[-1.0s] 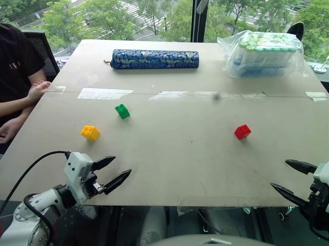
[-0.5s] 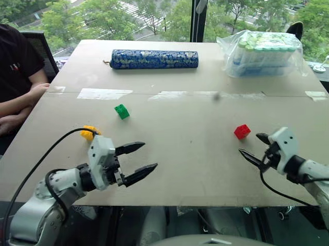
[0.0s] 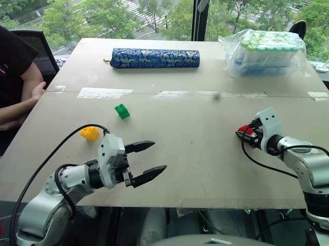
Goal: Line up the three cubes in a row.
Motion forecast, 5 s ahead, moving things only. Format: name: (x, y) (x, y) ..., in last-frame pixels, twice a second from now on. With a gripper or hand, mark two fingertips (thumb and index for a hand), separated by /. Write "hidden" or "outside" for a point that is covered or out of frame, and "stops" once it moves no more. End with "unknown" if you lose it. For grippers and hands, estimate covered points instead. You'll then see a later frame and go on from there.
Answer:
red cube: (245, 132) (234, 130) (216, 127) (211, 126) (213, 126) (216, 126) stops
green cube: (122, 112) (122, 112) (122, 112) (122, 112) (124, 110) (128, 108) (141, 111) (155, 116) (182, 128) (185, 125) (187, 125)
yellow cube: (89, 133) (89, 133) (89, 133) (89, 133) (92, 131) (96, 128) stops
left gripper: (155, 143)/(167, 166) (154, 146)/(165, 169) (150, 147)/(161, 171) (148, 148)/(159, 170) (135, 132)/(150, 147) (115, 105)/(134, 106) (134, 107)/(148, 111) (154, 113)/(163, 119) (184, 123)/(187, 134) (187, 120)/(189, 130) (189, 119)/(191, 132)
right gripper: (247, 126)/(235, 132) (232, 126)/(225, 134) (211, 123)/(210, 134) (205, 121)/(206, 139) (209, 117)/(206, 140) (221, 112)/(211, 140) (228, 119)/(217, 146) (234, 126)/(223, 153) (245, 134)/(233, 161) (250, 137)/(237, 164) (251, 136)/(238, 163)
human hand on the right: (45, 82)/(45, 90) (44, 86)/(44, 91) (42, 87)/(43, 92) (42, 87)/(42, 92) (44, 88)/(44, 93) (48, 88)/(48, 93) (50, 85)/(50, 90) (52, 83)/(52, 88) stops

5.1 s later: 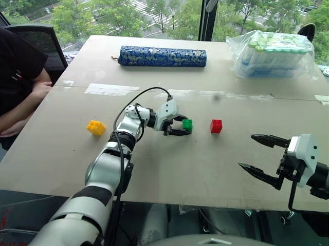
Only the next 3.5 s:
yellow cube: (96, 128) (90, 131) (95, 128) (97, 128) (113, 123) (129, 118) (149, 123) (157, 128)
left gripper: (189, 119)/(191, 133) (167, 111)/(174, 129) (118, 114)/(135, 121) (85, 121)/(106, 124) (108, 118)/(122, 124) (131, 115)/(138, 124) (150, 118)/(155, 129) (159, 121)/(162, 134)
right gripper: (251, 136)/(238, 163) (247, 131)/(235, 158) (233, 127)/(224, 155) (224, 128)/(217, 156) (228, 127)/(221, 154) (232, 125)/(224, 152) (234, 125)/(227, 153) (236, 127)/(228, 155)
human hand on the right: (51, 83)/(51, 88) (44, 86)/(45, 91) (51, 84)/(51, 88) (52, 83)/(52, 88) (53, 83)/(53, 87) (54, 83)/(54, 87) (51, 83)/(51, 88) (49, 85)/(48, 89)

